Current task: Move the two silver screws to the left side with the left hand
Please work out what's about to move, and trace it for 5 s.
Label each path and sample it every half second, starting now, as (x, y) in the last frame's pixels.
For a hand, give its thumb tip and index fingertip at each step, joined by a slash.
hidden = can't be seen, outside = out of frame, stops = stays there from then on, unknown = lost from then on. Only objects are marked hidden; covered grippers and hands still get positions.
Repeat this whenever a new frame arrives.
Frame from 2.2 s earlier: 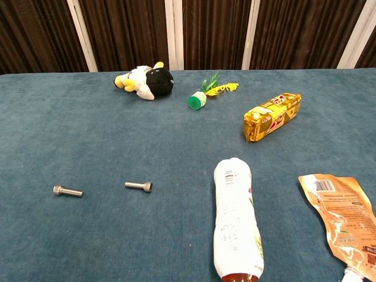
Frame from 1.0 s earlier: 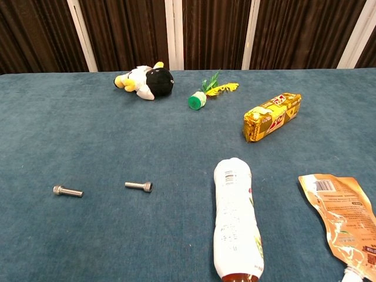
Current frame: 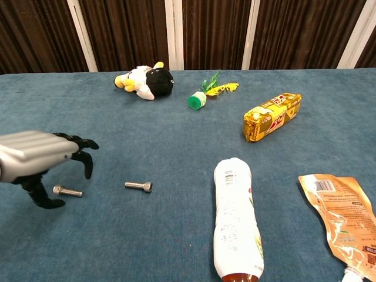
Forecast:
silver screw: (68, 191) (68, 191) (68, 191) (69, 191) (69, 190) (75, 184) (76, 177) (56, 179) (39, 187) (34, 191) (28, 196)
left robot hand: (63, 203)/(88, 177) (77, 204)/(91, 187) (76, 199)/(84, 189) (76, 198)/(81, 190) (77, 196)/(82, 190) (82, 188)/(87, 182) (79, 176)/(84, 169) (57, 178)/(61, 170) (38, 186)/(43, 178) (32, 190)/(38, 183) (26, 195)/(32, 188)

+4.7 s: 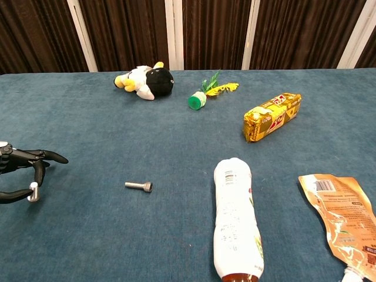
silver screw: (34, 192) (24, 198) (17, 202) (15, 203) (17, 208) stops
left robot hand: (32, 192)/(38, 185) (22, 198)/(28, 191) (15, 202)/(22, 195) (14, 203)/(19, 195) (8, 208)/(15, 197) (0, 200)/(23, 185) (0, 140)/(18, 124) (52, 126)/(65, 111) (100, 147)/(110, 133) (119, 168)/(126, 157) (121, 179)/(128, 168)

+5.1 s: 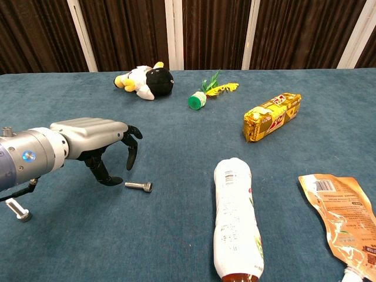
silver screw: (139, 186) (139, 186) (139, 186) (139, 186) (136, 187) (136, 187) (133, 187) (125, 167) (111, 146) (101, 141) (101, 150)
left robot hand: (122, 180)/(129, 169) (124, 184)/(130, 173) (125, 186)/(130, 176) (128, 189)/(132, 179) (126, 187)/(129, 180) (126, 189)/(133, 179) (126, 189)/(128, 181) (117, 166)/(120, 159) (104, 142)/(108, 136) (95, 137)/(100, 132) (95, 147)/(101, 141)

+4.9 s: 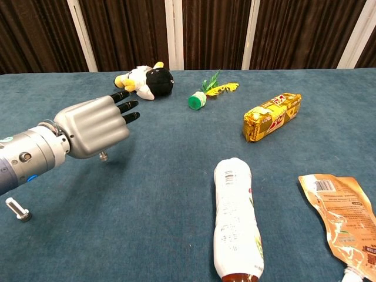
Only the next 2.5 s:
left robot hand: (95, 146)/(100, 141) (97, 148)/(104, 141) (106, 138)/(134, 126) (106, 97)/(133, 72) outside outside

